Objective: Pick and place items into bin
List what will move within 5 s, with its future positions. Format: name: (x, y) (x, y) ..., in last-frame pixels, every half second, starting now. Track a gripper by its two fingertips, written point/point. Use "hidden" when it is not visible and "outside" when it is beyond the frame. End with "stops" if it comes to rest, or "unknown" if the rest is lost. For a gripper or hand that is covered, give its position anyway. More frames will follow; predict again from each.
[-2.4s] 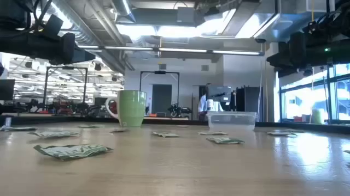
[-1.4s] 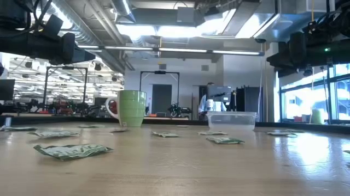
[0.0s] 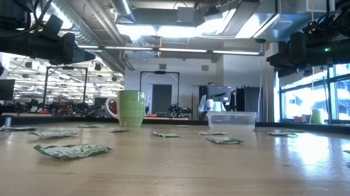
green tea packet: (290, 131) (290, 131) (290, 131) (290, 131) (290, 131) (290, 131) (290, 131) (290, 130) (290, 129) (288, 124) (261, 108)
robot's left gripper: (93, 58)/(95, 58) (93, 58)/(95, 58) (93, 58)/(95, 58) (93, 58)/(95, 58) (93, 56)/(95, 55) (94, 52)/(96, 51) stops
robot's right gripper: (265, 61)/(269, 64) (265, 61)/(269, 64) (265, 60)/(269, 64) (267, 49)/(271, 54) (269, 79)/(276, 81) (273, 109)/(282, 109) (279, 123)/(285, 123) (283, 130)/(287, 129) (286, 135)/(291, 134) (288, 134)/(289, 134) (254, 106)/(254, 106)

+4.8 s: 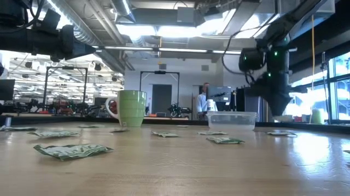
green tea packet: (283, 118) (242, 106) (231, 116) (232, 123) (232, 126) stops
green tea packet: (282, 133) (282, 133) (282, 133) (282, 133) (282, 133) (282, 133) (282, 133) (280, 132) (259, 107) (243, 102) (231, 108)
robot's right gripper: (276, 119)/(277, 119) (226, 99)/(226, 99) (225, 115)/(226, 115) (214, 104)/(219, 105) (222, 84)/(225, 85) (277, 114)/(281, 112) (289, 134)/(292, 132) (290, 138)/(291, 137) (283, 119)/(283, 119) (235, 91)/(235, 91) (235, 110)/(235, 110)

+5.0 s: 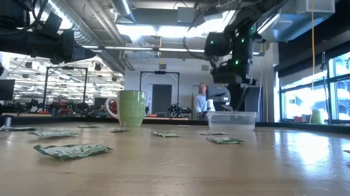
green tea packet: (231, 108) (233, 114) (238, 123) (241, 127) stops
green tea packet: (213, 133) (213, 133) (213, 133) (213, 133) (213, 133) (213, 133) (213, 133) (212, 129) (210, 122) (208, 116) (215, 111)
robot's right gripper: (235, 110)/(235, 110) (236, 117)/(236, 117) (228, 109)/(232, 108) (186, 84)/(188, 85) (201, 93)/(202, 93) (216, 100)/(216, 101) (220, 122)/(218, 122) (219, 130)/(218, 129) (224, 135)/(223, 135) (221, 131)/(221, 131) (225, 85)/(225, 85)

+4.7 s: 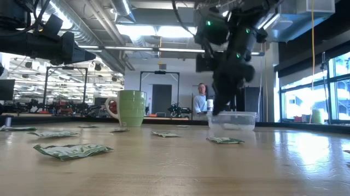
green tea packet: (208, 113) (220, 110) (229, 110) (231, 116) (232, 122) (233, 125) stops
green tea packet: (348, 152) (348, 152) (348, 152) (348, 152) (348, 152) (348, 152) (348, 152) (348, 152) (338, 133) (313, 85) (242, 85)
robot's right gripper: (214, 114)/(214, 114) (230, 87)/(230, 87) (238, 112)/(238, 112) (236, 112)/(237, 112) (236, 84)/(237, 86) (271, 78)/(272, 82) (348, 104)/(341, 106) outside outside (315, 87)/(315, 87) (243, 84)/(243, 84)

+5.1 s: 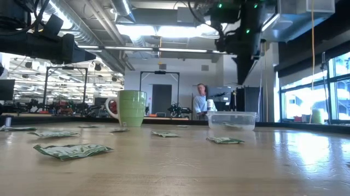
green tea packet: (233, 84) (230, 104) (226, 114) (225, 120) stops
robot's right gripper: (240, 85)/(240, 85) (235, 107)/(235, 107) (230, 112)/(231, 111) (234, 98)/(235, 98) (267, 69)/(263, 74) outside outside outside outside outside outside

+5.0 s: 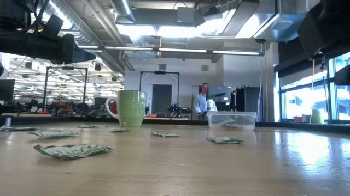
green tea packet: (348, 164) (327, 137) (271, 86) (234, 86) (230, 108) (234, 118) (234, 122) stops
robot's right gripper: outside outside (320, 75)/(319, 75) (228, 87)/(228, 87) (238, 111)/(238, 111) (241, 119)/(242, 118) (200, 88)/(202, 89) (186, 101)/(187, 101) (186, 117)/(186, 117) (188, 122)/(188, 122) (189, 127)/(189, 126)

